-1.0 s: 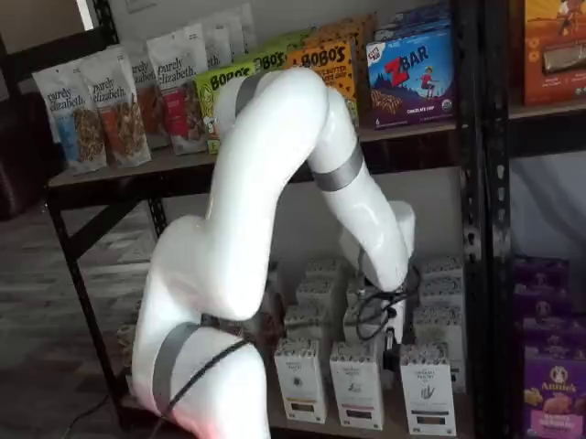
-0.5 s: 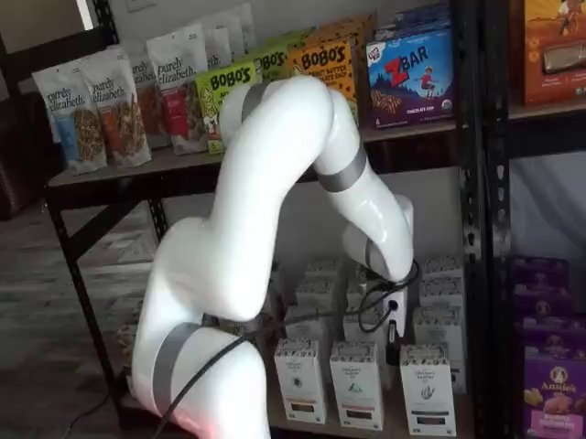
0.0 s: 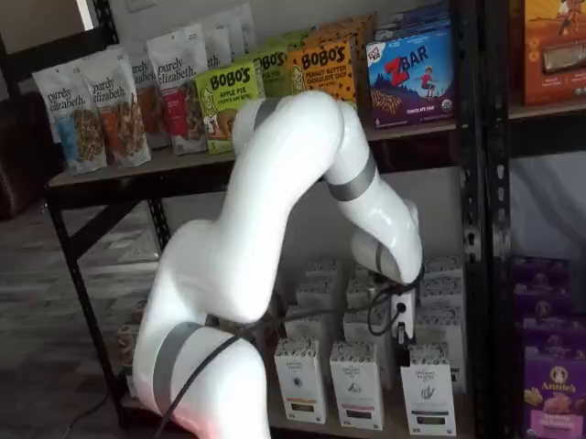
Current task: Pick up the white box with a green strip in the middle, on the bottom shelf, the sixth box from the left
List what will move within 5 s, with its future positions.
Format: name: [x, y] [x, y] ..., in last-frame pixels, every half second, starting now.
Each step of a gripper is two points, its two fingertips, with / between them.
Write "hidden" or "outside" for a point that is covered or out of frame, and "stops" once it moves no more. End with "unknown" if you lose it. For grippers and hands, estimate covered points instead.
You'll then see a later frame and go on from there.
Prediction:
white box with green strip: [428, 390] [428, 390] [428, 390] [428, 390] [428, 390] [428, 389] [428, 387] [421, 395] [409, 404] [397, 398] [384, 392]
gripper: [403, 360]/[404, 329] [409, 363]/[410, 333] [412, 368]/[413, 339] [415, 375]/[416, 345] [415, 377]/[416, 349] [415, 374]/[415, 350] [415, 371]/[415, 352] [411, 379]/[412, 360] [395, 391]/[396, 370] [384, 385]/[386, 363] [367, 374]/[369, 352]

